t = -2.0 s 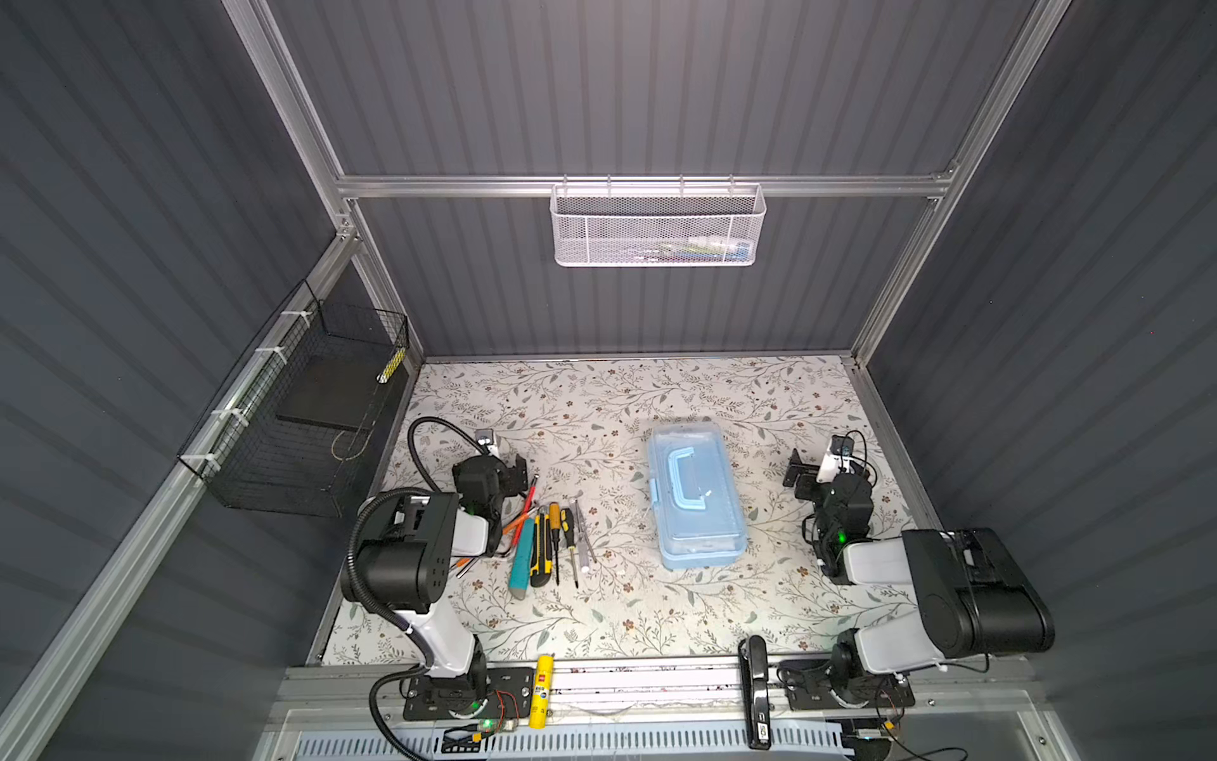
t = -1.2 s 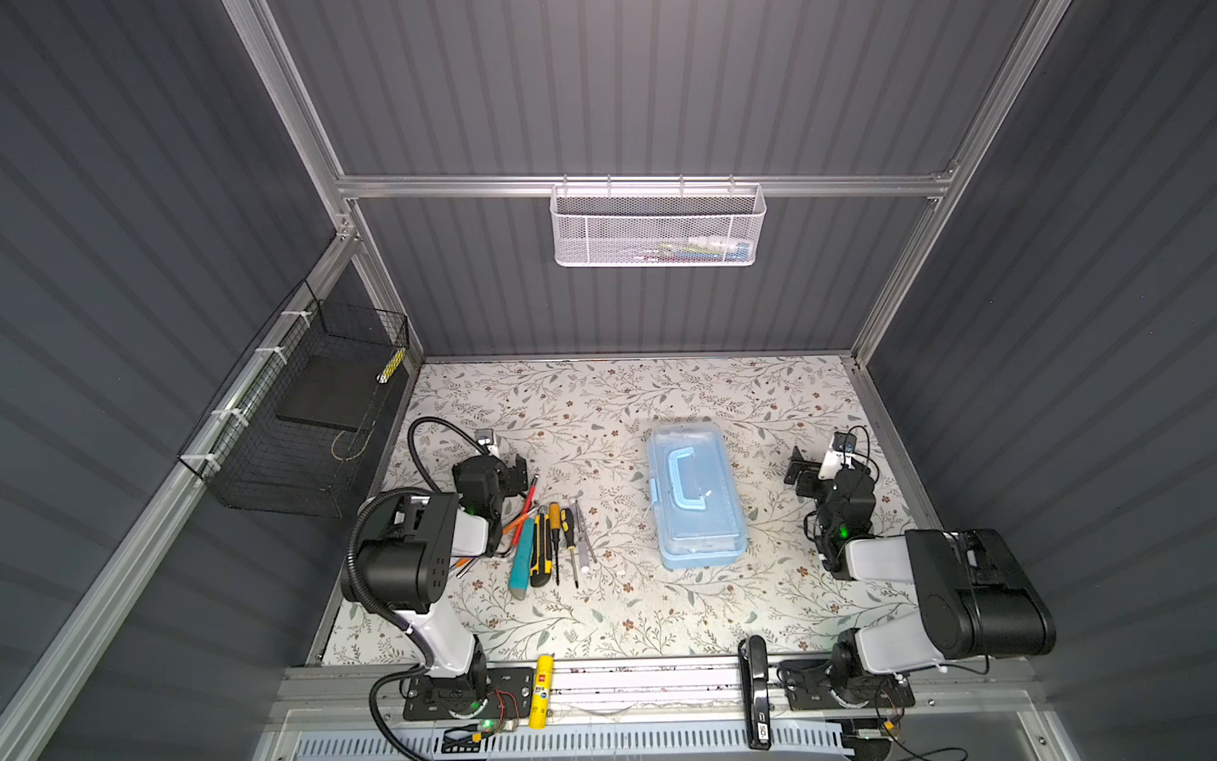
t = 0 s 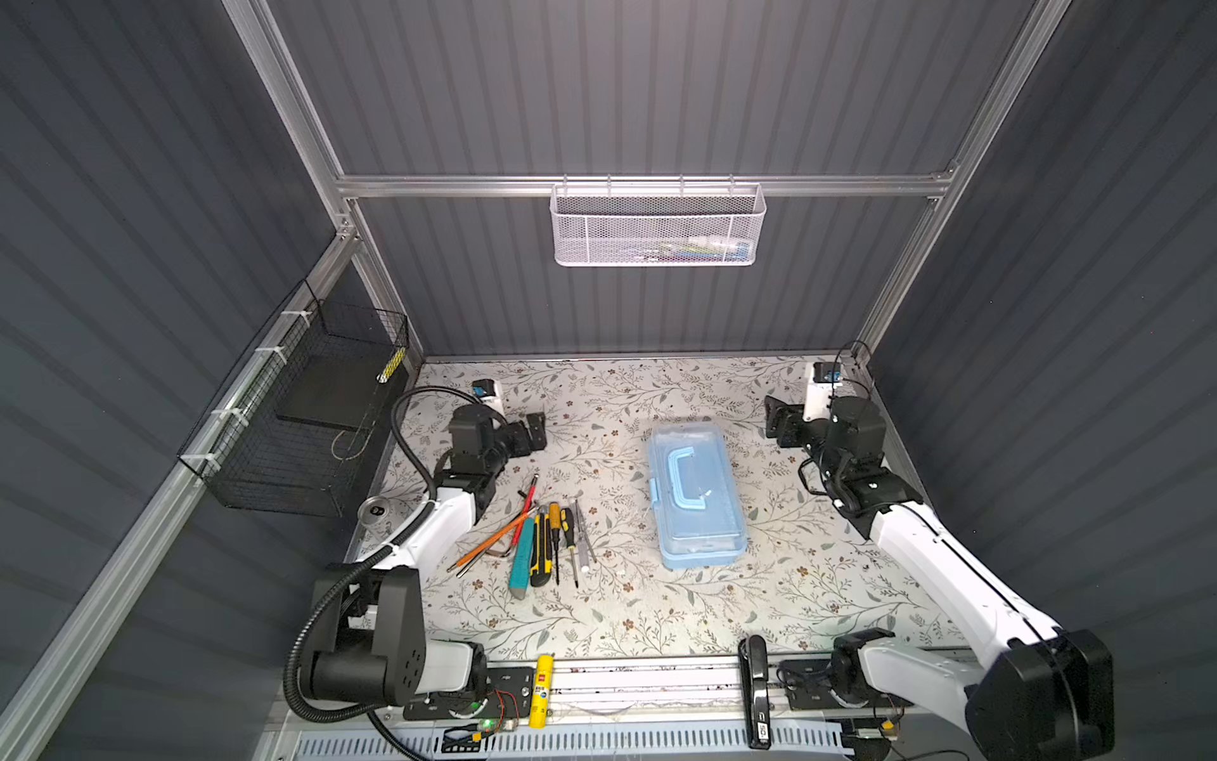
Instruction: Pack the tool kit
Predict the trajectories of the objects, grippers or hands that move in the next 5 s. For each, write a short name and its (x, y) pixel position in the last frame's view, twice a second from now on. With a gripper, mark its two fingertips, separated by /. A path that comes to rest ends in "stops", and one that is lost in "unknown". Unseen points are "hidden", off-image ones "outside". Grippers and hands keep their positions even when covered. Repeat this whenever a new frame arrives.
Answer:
left gripper: (546, 441)/(542, 415) (592, 481)/(595, 453) (629, 509)/(636, 481) (636, 506)/(643, 478) (643, 503)/(649, 476) (644, 501)/(649, 475) (642, 500)/(647, 474) (636, 507)/(640, 479) (630, 506)/(633, 475) (622, 514)/(624, 481) (620, 514)/(622, 481)
right gripper: (766, 434)/(766, 400) (720, 468)/(719, 443) (684, 492)/(683, 475) (674, 490)/(674, 474) (664, 488)/(665, 472) (671, 486)/(671, 474) (685, 484)/(683, 475) (705, 464)/(703, 456) (689, 476)/(683, 456) (681, 487)/(677, 462) (689, 493)/(683, 470)

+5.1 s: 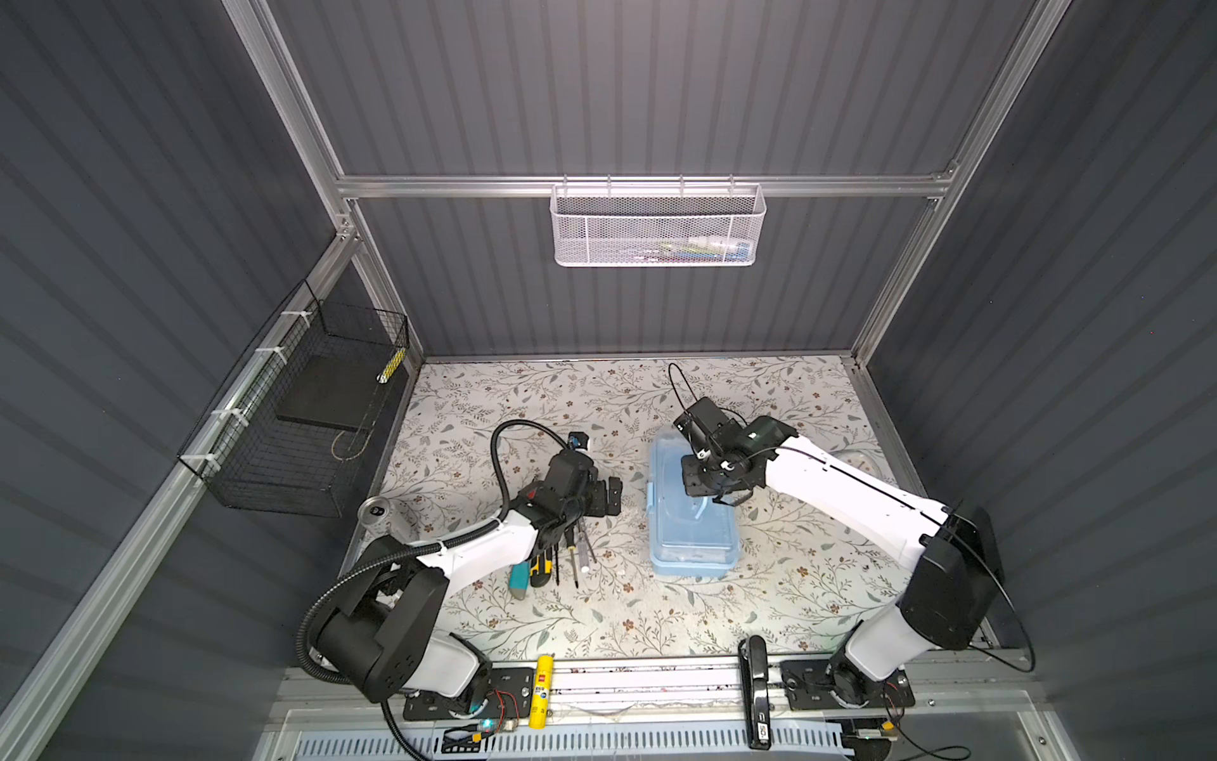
left gripper: (620, 514)/(622, 481) (619, 509)/(621, 477) (625, 494)/(628, 461) (648, 477)/(653, 449) (671, 468)/(678, 444) (694, 464)/(701, 441) (710, 466)/(710, 442) (716, 467)/(708, 442) (721, 465)/(709, 441) (726, 463)/(709, 440) (733, 466)/(715, 443)
right gripper: (690, 495)/(685, 472) (686, 489)/(684, 471) (691, 477)/(690, 468) (715, 473)/(714, 467) (736, 482)/(736, 475) (736, 485)/(736, 477) (731, 483)/(731, 476) (733, 483)/(733, 476) (736, 483)/(736, 475) (742, 485)/(742, 474) (744, 491)/(744, 476)

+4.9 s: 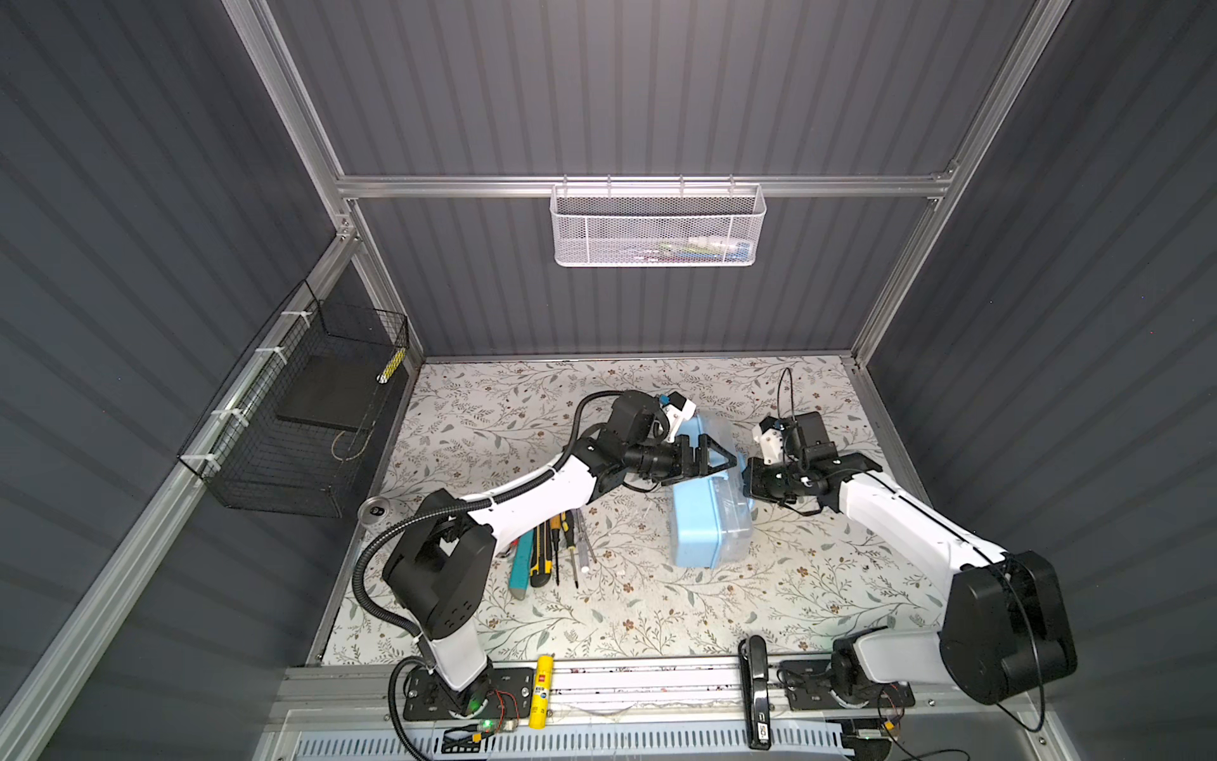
left gripper: (734, 464)/(715, 441) (715, 466)/(705, 443) (653, 459)/(661, 435) (641, 491)/(648, 469) (641, 495)/(647, 472) (641, 497)/(645, 474) (643, 498)/(648, 476) stops
right gripper: (745, 491)/(745, 476) (738, 486)/(739, 472) (730, 467)/(728, 458) (720, 471)/(718, 463) (718, 467)/(716, 459) (721, 466)/(719, 460) (718, 467)/(716, 462) (720, 467)/(718, 462) (738, 465)/(736, 459) (770, 464)/(768, 457) (793, 467)/(790, 457)

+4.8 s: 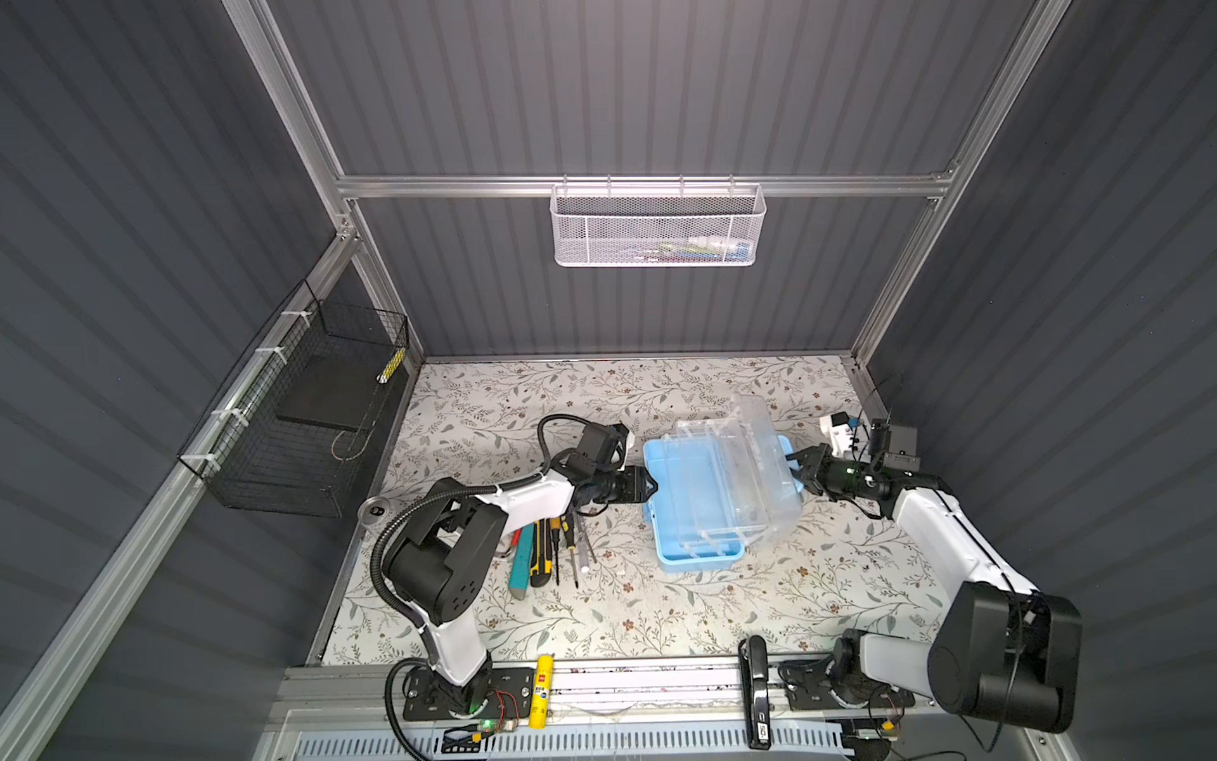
left gripper: (650, 498)/(654, 479) (650, 498)/(654, 479) (650, 498)/(654, 479) (650, 498)/(654, 479) (650, 498)/(654, 479) (641, 494)/(644, 471) (623, 494)/(625, 464) (597, 500)/(599, 468) (557, 489)/(552, 458) (538, 498)/(530, 470) (527, 508)/(517, 482)
right gripper: (789, 466)/(785, 457) (802, 469)/(798, 457) (804, 471)/(800, 458) (800, 472)/(797, 459) (791, 477)/(789, 462) (773, 479)/(771, 458) (762, 473)/(760, 447) (754, 459)/(750, 432) (741, 445)/(736, 418) (661, 492)/(654, 469) (590, 537)/(581, 519)

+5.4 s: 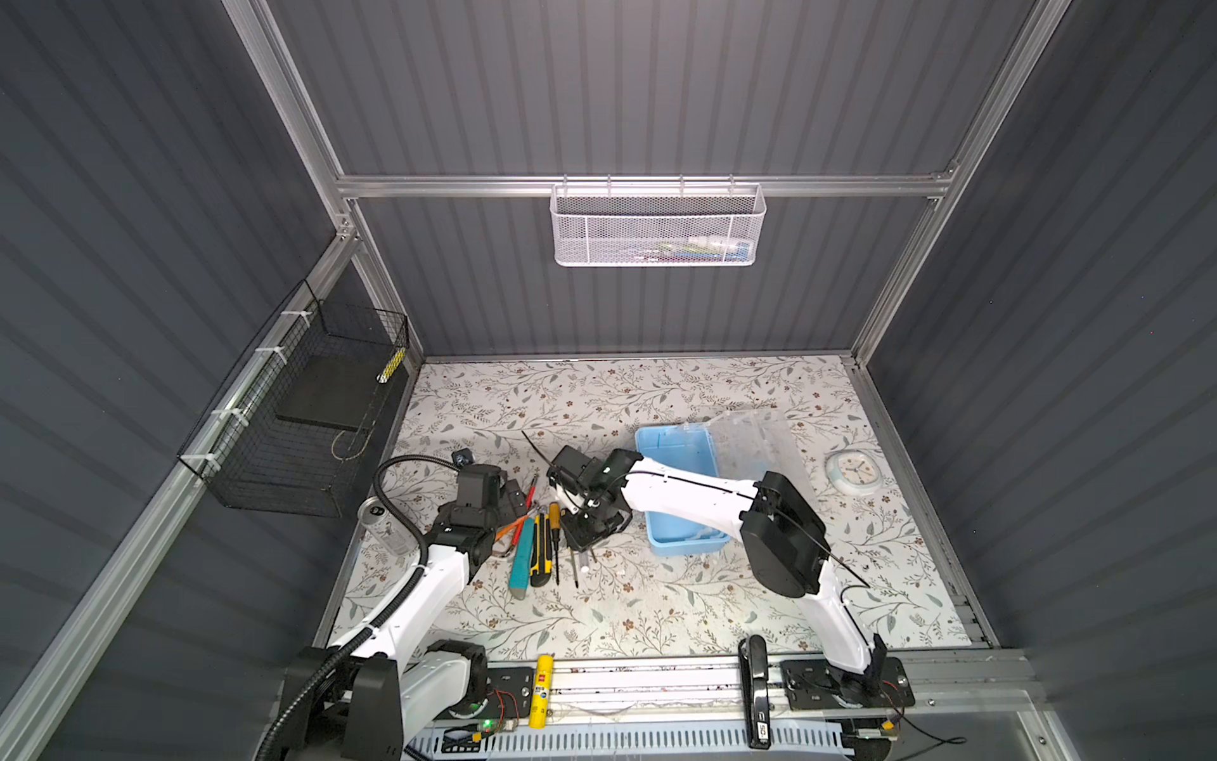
thin clear-handled screwdriver: (584, 531) (584, 531) (589, 533) hidden hidden (627, 519) stops
right gripper: (576, 550)/(567, 535) (576, 556)/(567, 542) (580, 552)/(570, 542) (589, 546)/(579, 535) (597, 536)/(587, 525) (607, 525)/(594, 511) (607, 515)/(594, 500) stops

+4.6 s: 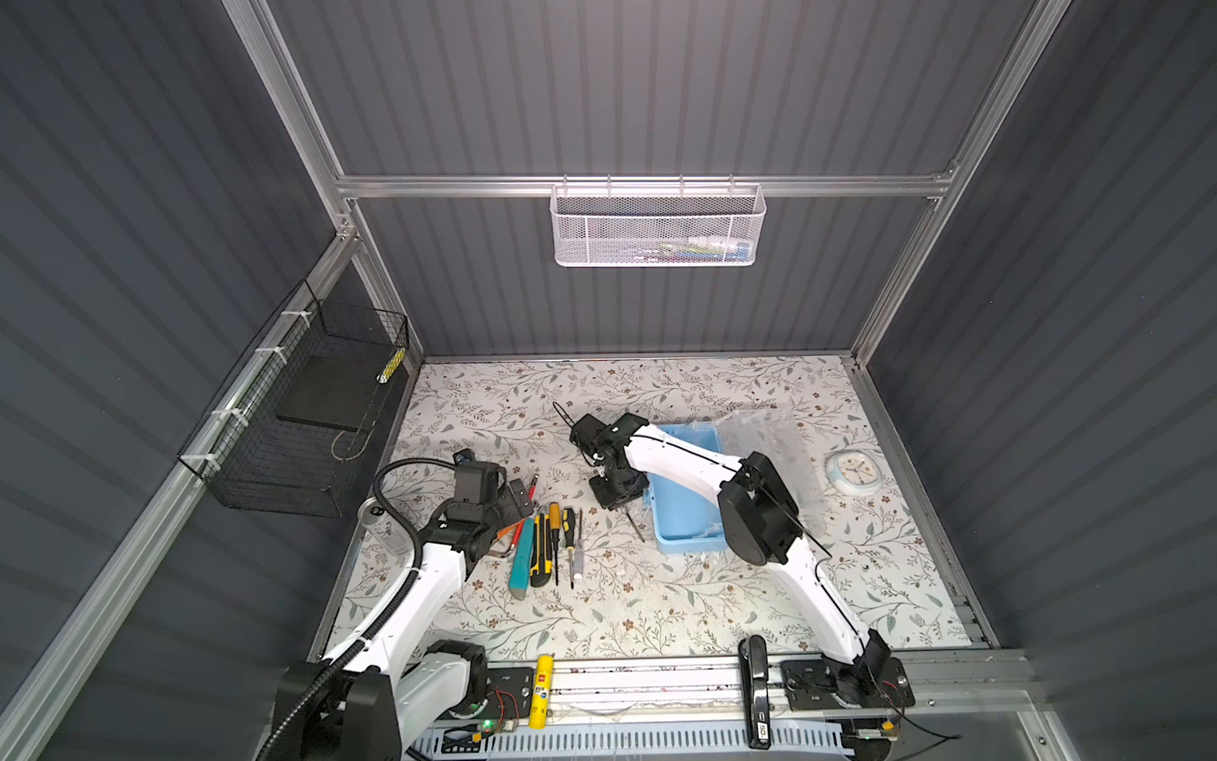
thin clear-handled screwdriver: (631, 517) (624, 516) (681, 466) (764, 473) stops
right gripper: (607, 508)/(595, 493) (603, 508)/(592, 493) (672, 453)/(662, 439) (757, 456)/(747, 443) (755, 457)/(747, 439) (719, 457)/(709, 438) (661, 477)/(649, 458) (596, 536)/(583, 518) (581, 552)/(569, 535) (581, 556)/(570, 543) (589, 552)/(578, 542)

